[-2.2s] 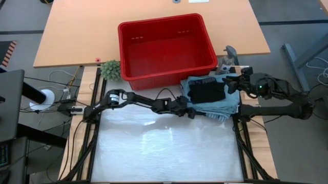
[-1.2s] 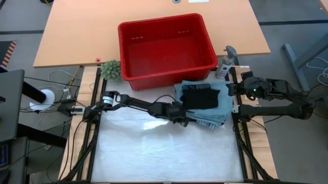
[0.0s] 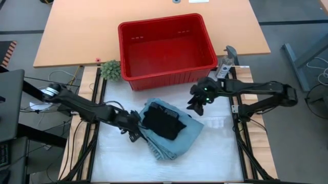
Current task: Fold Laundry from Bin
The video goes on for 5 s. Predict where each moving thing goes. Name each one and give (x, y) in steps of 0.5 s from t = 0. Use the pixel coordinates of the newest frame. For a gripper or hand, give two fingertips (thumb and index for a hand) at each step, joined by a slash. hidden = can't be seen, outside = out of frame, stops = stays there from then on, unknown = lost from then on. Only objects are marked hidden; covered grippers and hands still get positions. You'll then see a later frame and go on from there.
folded light blue trousers: (169, 129) (168, 129) (168, 129) (168, 129) (167, 129) (165, 129) (164, 127) (163, 125) stops
folded black boxer shorts: (163, 121) (162, 121) (162, 121) (162, 121) (160, 121) (159, 121) (159, 118) (158, 115) stops
robot's left gripper: (138, 129)/(139, 132) (131, 136)/(135, 138) (136, 146)/(140, 146) (153, 147)/(156, 144) (152, 144)/(154, 143) (150, 142)/(152, 141) (143, 129)/(145, 129) (141, 134)/(143, 134) (143, 131)/(145, 131) (144, 128)/(146, 128) (145, 128)/(147, 128)
robot's right gripper: (187, 109)/(188, 104) (179, 102)/(180, 96) (178, 103)/(179, 96) (188, 95)/(189, 91) (187, 101)/(187, 101) (182, 116)/(182, 115) (179, 121)/(179, 121) (186, 93)/(186, 93) (191, 52)/(191, 52) (205, 48)/(205, 47) (200, 58)/(200, 58)

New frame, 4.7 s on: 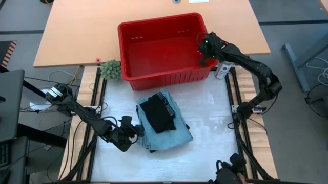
hand on the right: (235, 176)/(239, 173) (225, 182)/(230, 180) (227, 183)/(232, 181) (232, 183)/(237, 180) outside outside outside outside outside outside outside
robot's left gripper: (145, 127)/(147, 127) (144, 132)/(146, 133) (139, 140)/(143, 142) (132, 119)/(136, 120) (127, 89)/(132, 89) (125, 77)/(131, 77) (123, 76)/(129, 76) (119, 73)/(125, 73) (132, 96)/(135, 97) (136, 119)/(139, 120) (137, 135)/(142, 136)
robot's right gripper: (205, 52)/(205, 52) (196, 58)/(196, 58) (195, 58)/(196, 58) (200, 55)/(200, 55) (203, 53)/(203, 53) (206, 51)/(206, 51) (206, 53)/(206, 53) (204, 55)/(204, 54) (198, 88)/(198, 86) (189, 109)/(192, 106) (185, 107)/(189, 104)

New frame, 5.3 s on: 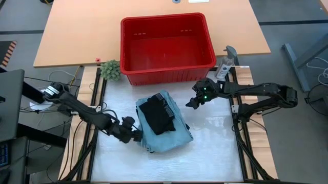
folded light blue trousers: (163, 124) (163, 124) (163, 124) (163, 124) (165, 125) (166, 127) (167, 124) (167, 120) (169, 119) (168, 112) (167, 105)
folded black boxer shorts: (157, 114) (157, 114) (157, 114) (158, 114) (160, 116) (162, 117) (163, 114) (164, 110) (165, 108) (164, 102) (164, 95)
robot's left gripper: (137, 137)/(143, 138) (134, 131)/(139, 132) (137, 128)/(142, 126) (140, 125)/(144, 123) (147, 125)/(150, 121) (153, 123)/(155, 120) (154, 118)/(155, 117) (157, 113)/(157, 112) (161, 110)/(161, 110) (162, 103)/(162, 102) (159, 95)/(159, 94)
robot's right gripper: (185, 106)/(190, 103) (185, 106)/(190, 103) (185, 104)/(190, 101) (178, 109)/(183, 108) (175, 116)/(180, 115) (175, 124)/(177, 124) (172, 124)/(174, 124) (174, 118)/(175, 118) (174, 116)/(175, 116) (172, 112)/(173, 112) (171, 106)/(172, 106)

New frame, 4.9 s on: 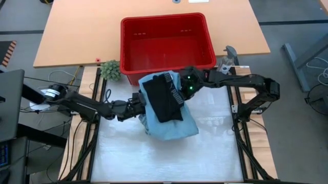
folded light blue trousers: (167, 107) (167, 100) (167, 95) (168, 91) (169, 82) (169, 72) (169, 60) (167, 41) (165, 27) (166, 31) (166, 40)
folded black boxer shorts: (164, 97) (165, 91) (165, 85) (167, 81) (167, 72) (167, 61) (166, 48) (163, 30) (164, 16) (165, 20) (164, 30)
hand on the right: outside outside outside outside outside outside outside outside outside (187, 157)/(197, 151) (187, 149)/(198, 146)
robot's left gripper: (160, 97)/(160, 97) (160, 90)/(160, 89) (160, 84)/(160, 83) (161, 81)/(161, 80) (160, 72)/(160, 71) (159, 62)/(159, 62) (155, 51)/(155, 50) (157, 33)/(157, 32) (158, 23)/(158, 22) (162, 26)/(163, 25) (158, 39)/(159, 38)
robot's right gripper: (171, 108)/(173, 107) (170, 102)/(171, 102) (170, 96)/(171, 96) (169, 95)/(170, 95) (170, 85)/(170, 85) (173, 74)/(173, 74) (176, 62)/(176, 62) (166, 46)/(166, 47) (166, 31)/(166, 32) (165, 32)/(166, 33) (169, 37)/(170, 38)

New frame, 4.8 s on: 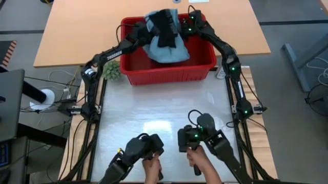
folded light blue trousers: (166, 37) (167, 43) (164, 46) (164, 48) stops
folded black boxer shorts: (164, 28) (163, 35) (162, 41) (164, 42) (166, 43) (168, 45) (169, 45) (168, 45) stops
hand on the left: (157, 154)/(147, 156) (154, 155)/(145, 158) (148, 158)/(138, 160) (149, 160)/(138, 162) (150, 164)/(139, 163) (146, 166)/(133, 165) (143, 168)/(130, 167) (162, 168)/(150, 167) (163, 163)/(153, 164) (160, 166)/(148, 165) outside
hand on the right: (188, 150)/(197, 146) (186, 147)/(198, 146) (189, 143)/(201, 142) (182, 155)/(194, 151) (178, 157)/(190, 153) (178, 155)/(189, 152) (184, 154)/(195, 151) (205, 156)/(218, 155) (232, 166)/(245, 167) (238, 180)/(248, 176) outside
robot's left gripper: (160, 36)/(161, 35) (156, 44)/(157, 42) (148, 48)/(151, 47) (149, 48)/(152, 47) (152, 49)/(154, 49) (150, 52)/(155, 52) (153, 33)/(157, 32) (168, 39)/(172, 38) (166, 53)/(166, 53) (167, 49)/(168, 49) (160, 33)/(161, 33)
robot's right gripper: (167, 35)/(168, 36) (171, 37)/(173, 39) (173, 32)/(175, 35) (167, 22)/(168, 23) (164, 38)/(164, 38) (167, 51)/(167, 51) (167, 49)/(167, 49) (182, 23)/(183, 23) (198, 16)/(198, 16) (200, 15)/(200, 15) (219, 14)/(219, 14)

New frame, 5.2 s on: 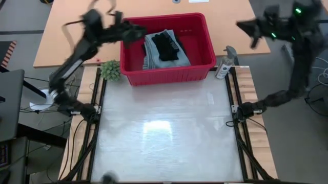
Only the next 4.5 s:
robot's left gripper: (148, 27)/(148, 30) (115, 66)/(115, 72) (121, 100)/(118, 107) (125, 104)/(122, 110) (128, 105)/(126, 110) (121, 121)/(116, 126) (121, 117)/(118, 123) (127, 116)/(125, 122) (127, 122)/(124, 127) (127, 122)/(124, 127)
robot's right gripper: (232, 23)/(232, 22) (221, 89)/(220, 88) (225, 123)/(224, 122) (200, 127)/(200, 127) (183, 124)/(182, 124) (204, 136)/(204, 135) (218, 131)/(217, 130) (213, 135)/(212, 134) (206, 136)/(206, 136) (206, 137)/(206, 136)

